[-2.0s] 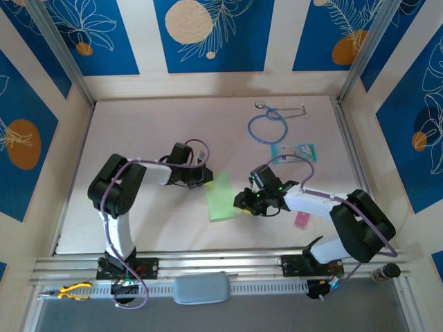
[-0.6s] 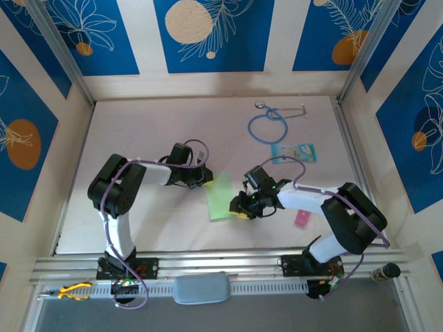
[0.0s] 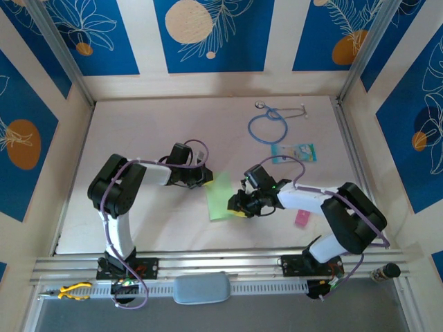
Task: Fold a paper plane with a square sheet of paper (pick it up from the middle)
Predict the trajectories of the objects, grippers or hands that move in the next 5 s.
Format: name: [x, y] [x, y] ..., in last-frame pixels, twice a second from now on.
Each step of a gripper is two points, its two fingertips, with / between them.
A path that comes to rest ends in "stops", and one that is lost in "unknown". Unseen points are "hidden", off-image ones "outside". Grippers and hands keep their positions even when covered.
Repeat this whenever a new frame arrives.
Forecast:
light green folded paper: [220, 196] [220, 196] [220, 196] [220, 195] [221, 195] [220, 195] [219, 194] [220, 193] [221, 193] [221, 192] [225, 187]
robot's right gripper: [229, 209]/[236, 212] [232, 212]/[239, 215] [228, 209]/[234, 212] [226, 200]/[233, 205] [225, 197]/[231, 201] [227, 199]/[230, 201] [227, 199]/[229, 200] [228, 197]/[229, 198] [225, 192]/[229, 195] [228, 192]/[230, 194] [234, 189]/[234, 189]

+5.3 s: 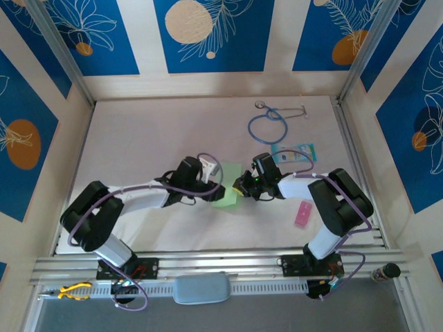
light green folded paper: [226, 185] [227, 185] [227, 185] [227, 185] [229, 185] [232, 186] [236, 189] stops
robot's left gripper: [218, 190]/[225, 192] [229, 200]/[236, 210] [229, 198]/[235, 209] [231, 200]/[233, 204] [232, 201]/[232, 201] [232, 196]/[233, 197] [236, 199]/[237, 199] [236, 200]/[237, 200] [235, 196]/[235, 196] [233, 193]/[233, 193] [232, 193]/[232, 193]
robot's right gripper: [234, 187]/[235, 188] [234, 188]/[234, 189] [234, 188]/[234, 189] [234, 188]/[235, 189] [237, 186]/[240, 189] [253, 187]/[254, 188] [245, 199]/[245, 199] [244, 202]/[244, 202] [249, 201]/[249, 201] stops

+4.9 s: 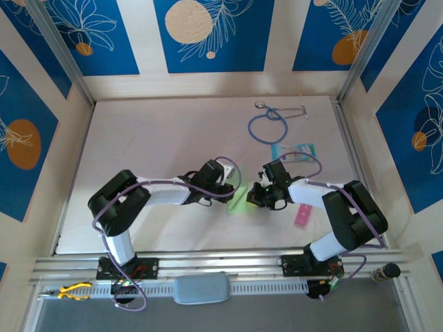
robot's right gripper: [249, 201]/[249, 201] [248, 201]/[248, 201] [248, 201]/[248, 201] [248, 201]/[248, 201] [248, 201]/[248, 201] [248, 201]/[248, 201] [239, 190]/[239, 190] [235, 193]/[235, 193] [235, 196]/[235, 196] [240, 190]/[240, 190] [244, 190]/[244, 190]

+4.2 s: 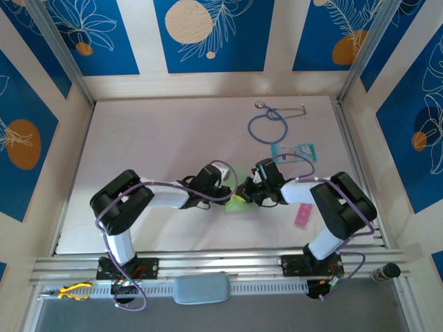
robot's left gripper: [228, 194]/[229, 194] [228, 194]/[229, 194] [228, 194]/[228, 194] [227, 194]/[228, 194] [227, 194]/[227, 194] [227, 194]/[227, 194] [215, 189]/[219, 190] [234, 196]/[235, 196] [236, 201]/[236, 201] [232, 205]/[233, 205] [228, 209]/[228, 209]
robot's right gripper: [236, 194]/[236, 194] [242, 192]/[242, 192] [243, 185]/[243, 185] [245, 187]/[245, 187] [247, 182]/[247, 182] [238, 192]/[238, 192] stops

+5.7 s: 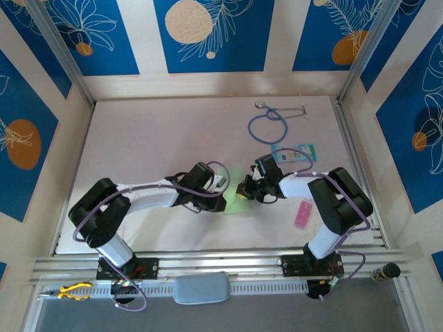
robot's left gripper: [224, 209]/[225, 209] [232, 203]/[233, 203] [231, 204]/[231, 204] [231, 204]/[231, 204] [231, 204]/[231, 204] [230, 204]/[231, 204] [234, 199]/[234, 199] [237, 200]/[237, 200] [228, 209]/[228, 209] [230, 194]/[231, 194] [227, 198]/[228, 198]
robot's right gripper: [238, 192]/[238, 192] [238, 192]/[238, 192] [237, 190]/[237, 190] [237, 195]/[237, 195] [248, 185]/[248, 185] [243, 190]/[243, 190] [243, 189]/[243, 189] [243, 189]/[243, 189] [243, 189]/[243, 189] [242, 189]/[242, 189] [242, 186]/[246, 188]

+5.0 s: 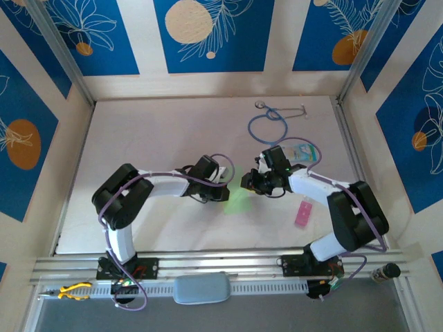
light green folded paper: [235, 190] [235, 190] [234, 190] [233, 190] [232, 190] [232, 190] [232, 190] [232, 190] [235, 190] [246, 179] [258, 172]
robot's left gripper: [227, 198]/[228, 198] [227, 198]/[228, 198] [227, 198]/[228, 198] [227, 198]/[228, 198] [227, 198]/[227, 198] [227, 199]/[227, 199] [227, 199]/[227, 199] [227, 199]/[227, 199] [225, 198]/[227, 198] [204, 181]/[212, 182] [180, 178]/[197, 178]
robot's right gripper: [242, 186]/[246, 188] [246, 204]/[252, 208] [244, 205]/[250, 208] [235, 196]/[244, 201] [236, 189]/[244, 194] [238, 189]/[242, 192] [240, 189]/[243, 191] [240, 189]/[242, 190] [241, 189]/[242, 189] [254, 173]/[254, 173] [259, 167]/[259, 167]

